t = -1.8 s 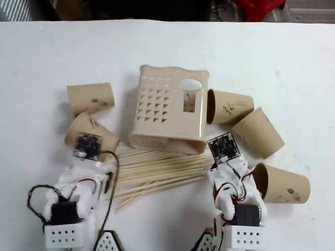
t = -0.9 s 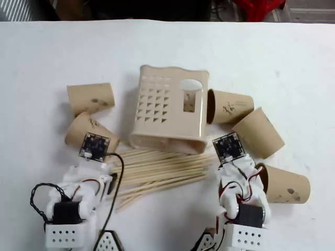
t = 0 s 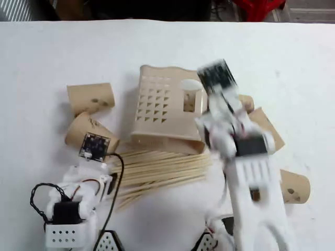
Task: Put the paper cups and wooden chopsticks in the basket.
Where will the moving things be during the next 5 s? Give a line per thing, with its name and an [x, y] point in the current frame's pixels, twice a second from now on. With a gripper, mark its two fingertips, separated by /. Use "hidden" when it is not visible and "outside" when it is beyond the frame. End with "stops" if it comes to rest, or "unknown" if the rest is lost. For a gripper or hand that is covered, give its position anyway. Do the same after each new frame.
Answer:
beige plastic basket: [170, 110] [170, 110] [170, 110] [177, 123] [174, 93] [176, 99] [178, 105] [179, 110] [181, 82] [170, 70] [162, 82]
brown paper cup: [91, 98] [91, 98] [91, 98] [91, 98] [91, 98] [91, 98] [91, 97] [89, 88] stops
pile of wooden chopsticks: [159, 170] [159, 170] [159, 170] [161, 177] stops
left gripper: [96, 157]/[102, 158] [96, 157]/[102, 158] [96, 157]/[102, 158] [96, 157]/[102, 158] [96, 157]/[102, 158] [93, 150]/[103, 153] [91, 143]/[104, 148] [87, 119]/[115, 129] [89, 105]/[129, 119] [113, 95]/[150, 106] [118, 96]/[152, 105]
right gripper: [203, 111]/[228, 101] [187, 87]/[209, 81] [191, 95]/[210, 90] [195, 99]/[211, 96] [202, 73]/[214, 72] [206, 70]/[220, 68] [210, 68]/[226, 64] [210, 69]/[226, 65] [216, 49]/[232, 44] [201, 44]/[217, 37] [192, 68]/[206, 63]

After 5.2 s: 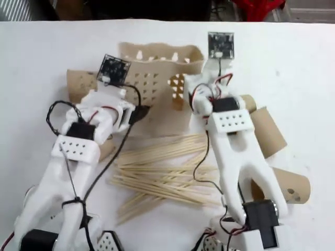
beige plastic basket: [160, 88] [160, 88] [163, 89] [161, 90] [159, 91] [158, 92] [158, 92] [159, 90] [157, 93] [154, 90] [150, 87]
left gripper: [118, 98]/[151, 107] [119, 99]/[151, 107] [119, 102]/[151, 109] [119, 104]/[150, 111] [118, 105]/[149, 112] [117, 106]/[148, 113] [110, 105]/[144, 112] [88, 90]/[125, 91] [88, 62]/[125, 61] [96, 67]/[121, 67] [103, 72]/[118, 73]
right gripper: [189, 79]/[203, 76] [187, 88]/[201, 84] [185, 100]/[200, 95] [178, 108]/[205, 94] [174, 113]/[206, 95] [172, 118]/[204, 98] [171, 121]/[203, 99] [171, 121]/[203, 99] [170, 122]/[202, 100] [183, 122]/[216, 102] [197, 122]/[231, 103]

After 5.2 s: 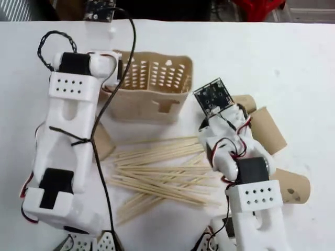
brown paper cup: [281, 185] [281, 185] [281, 185] [281, 185] [281, 185] [281, 185] [283, 182] [280, 176] [255, 128] [205, 63] [180, 49]
left gripper: [106, 74]/[116, 75] [107, 76]/[120, 78] [89, 61]/[102, 62] [50, 89]/[61, 88] [62, 115]/[72, 114] [68, 121]/[77, 121] [68, 122]/[77, 122] [69, 123]/[78, 122] [70, 122]/[78, 121] [71, 121]/[79, 120] [73, 121]/[80, 120]
right gripper: [202, 122]/[237, 104] [202, 139]/[229, 116] [202, 141]/[224, 120] [217, 141]/[236, 126] [247, 160]/[261, 148] [253, 175]/[268, 164] [261, 176]/[271, 167] [271, 171]/[278, 165] [263, 126]/[270, 122] [222, 61]/[229, 59] [197, 46]/[204, 44]

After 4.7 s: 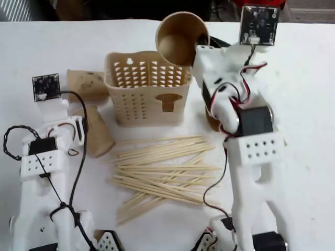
brown paper cup: [230, 111] [230, 111] [230, 111] [230, 111] [230, 111] [230, 111] [230, 111] [230, 109] [227, 106] [224, 93] [193, 71]
brown paper cup: [183, 40] [178, 55] [170, 68] [168, 70] stops
right gripper: [200, 38]/[207, 36] [195, 52]/[201, 50] [193, 67]/[206, 61] [230, 104]/[247, 97] [220, 115]/[236, 107] [214, 116]/[228, 106] [214, 114]/[226, 105] [217, 109]/[226, 103] [226, 103]/[233, 100] [237, 88]/[243, 87] [212, 64]/[219, 62]

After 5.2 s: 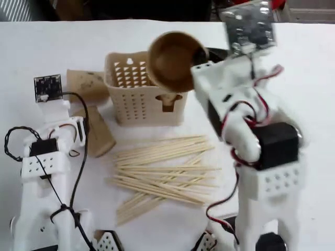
brown paper cup: [177, 62] [164, 63] [163, 63] [168, 67] stops
brown paper cup: hidden [261, 132] [261, 132] [261, 132] [261, 132] [260, 132] [260, 132] [259, 132] [260, 125] [257, 86] [220, 72]
left gripper: [73, 121]/[81, 120] [73, 121]/[81, 120] [73, 121]/[81, 120] [73, 121]/[81, 120] [73, 121]/[81, 120] [75, 121]/[86, 121] stops
right gripper: [199, 54]/[206, 51] [183, 56]/[190, 54] [184, 57]/[192, 54] [209, 68]/[223, 64] [249, 100]/[265, 101] [253, 110]/[269, 113] [244, 104]/[263, 107] [248, 112]/[264, 116] [263, 111]/[270, 113] [271, 80]/[277, 82] [236, 68]/[242, 68]

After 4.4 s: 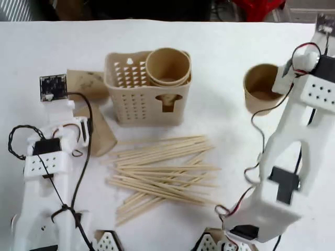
brown paper cup: [264, 89] [227, 74] [191, 60] [169, 56] [169, 63] stops
left gripper: [75, 121]/[88, 121] [75, 121]/[88, 121] [75, 121]/[88, 121] [75, 121]/[88, 121] [75, 121]/[88, 121] [72, 121]/[84, 120] [53, 120]/[66, 118] [35, 118]/[48, 116] [50, 90]/[73, 86] [64, 84]/[85, 79] [68, 85]/[88, 82]
right gripper: [278, 83]/[284, 85] [243, 70]/[249, 71] [208, 58]/[214, 57] [185, 53]/[191, 52] [183, 63]/[190, 62] [185, 75]/[195, 73] [200, 108]/[209, 106] [215, 142]/[223, 139] [216, 156]/[221, 153] stops

